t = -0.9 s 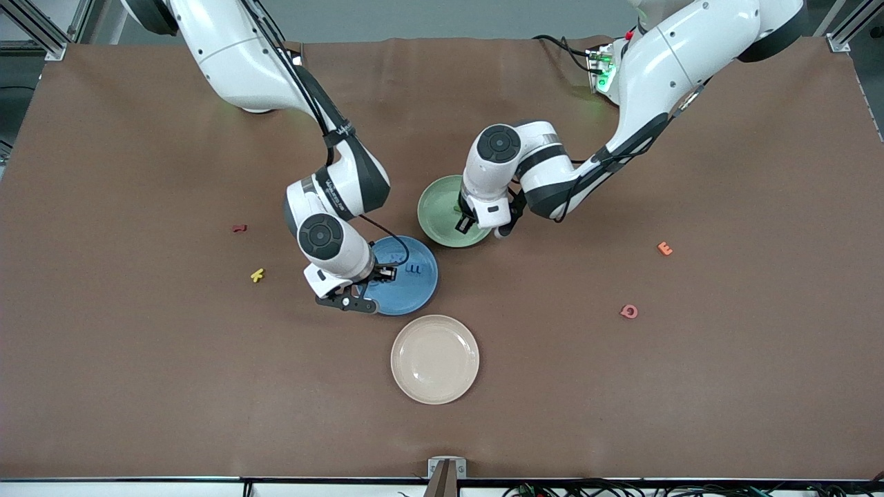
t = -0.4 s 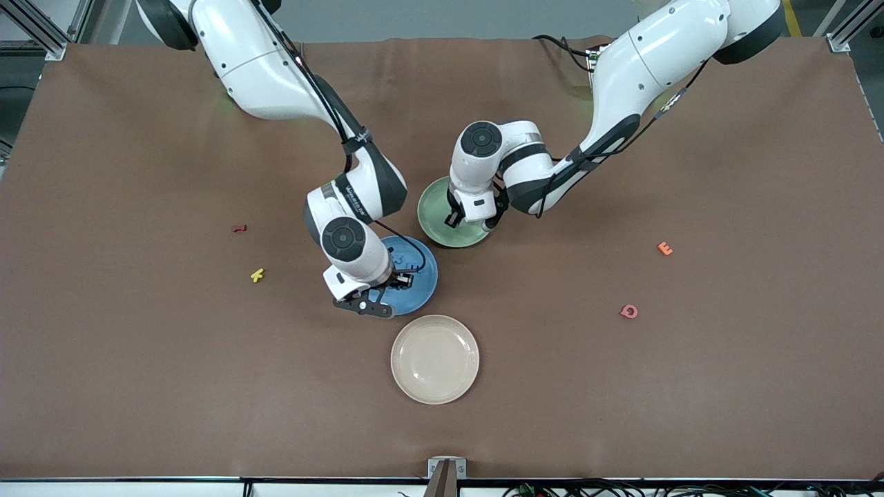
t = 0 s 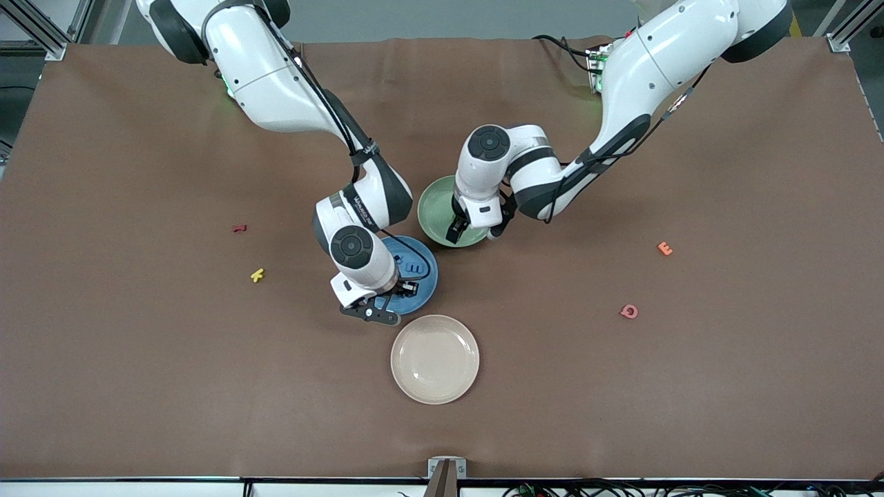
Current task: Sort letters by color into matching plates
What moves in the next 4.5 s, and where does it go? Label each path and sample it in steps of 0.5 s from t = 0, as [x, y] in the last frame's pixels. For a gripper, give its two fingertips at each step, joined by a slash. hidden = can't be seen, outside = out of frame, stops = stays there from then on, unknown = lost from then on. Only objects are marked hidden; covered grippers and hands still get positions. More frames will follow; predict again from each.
robot's left gripper: [454, 237]/[469, 213] [489, 275]/[512, 249] [560, 313]/[590, 289] [616, 328]/[654, 311] [643, 323]/[688, 313] [683, 292]/[735, 284] [742, 231]/[798, 224] [748, 185]/[805, 181] [750, 168]/[807, 165] [738, 166]/[795, 164]
robot's right gripper: [391, 291]/[403, 293] [382, 285]/[411, 290] [327, 223]/[370, 231] [197, 178]/[242, 181] [76, 187]/[126, 185] [23, 183]/[84, 181] stops

